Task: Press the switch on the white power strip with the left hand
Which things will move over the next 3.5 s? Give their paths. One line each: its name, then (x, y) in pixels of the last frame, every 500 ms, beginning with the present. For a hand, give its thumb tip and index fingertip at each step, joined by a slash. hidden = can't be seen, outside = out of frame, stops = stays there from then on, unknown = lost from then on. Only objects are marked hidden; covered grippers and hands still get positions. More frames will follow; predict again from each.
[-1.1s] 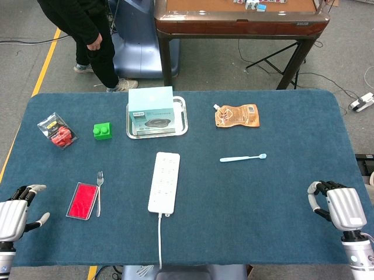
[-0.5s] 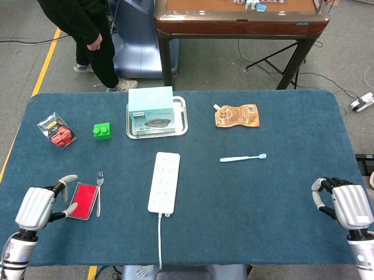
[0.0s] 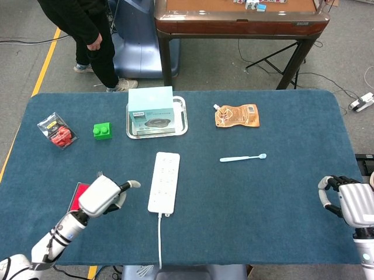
left robot hand: (124, 194)/(140, 185) (153, 206)/(169, 197) (158, 211)/(174, 202) (155, 212)/(170, 203) (150, 211)/(164, 201) (149, 211)/(163, 202) (150, 211)/(164, 201) (136, 192)/(150, 180)
right robot hand: (321, 190)/(320, 187) (320, 189)/(319, 187) (321, 190)/(320, 187) (319, 190)/(318, 188) (314, 191)/(313, 188) stops

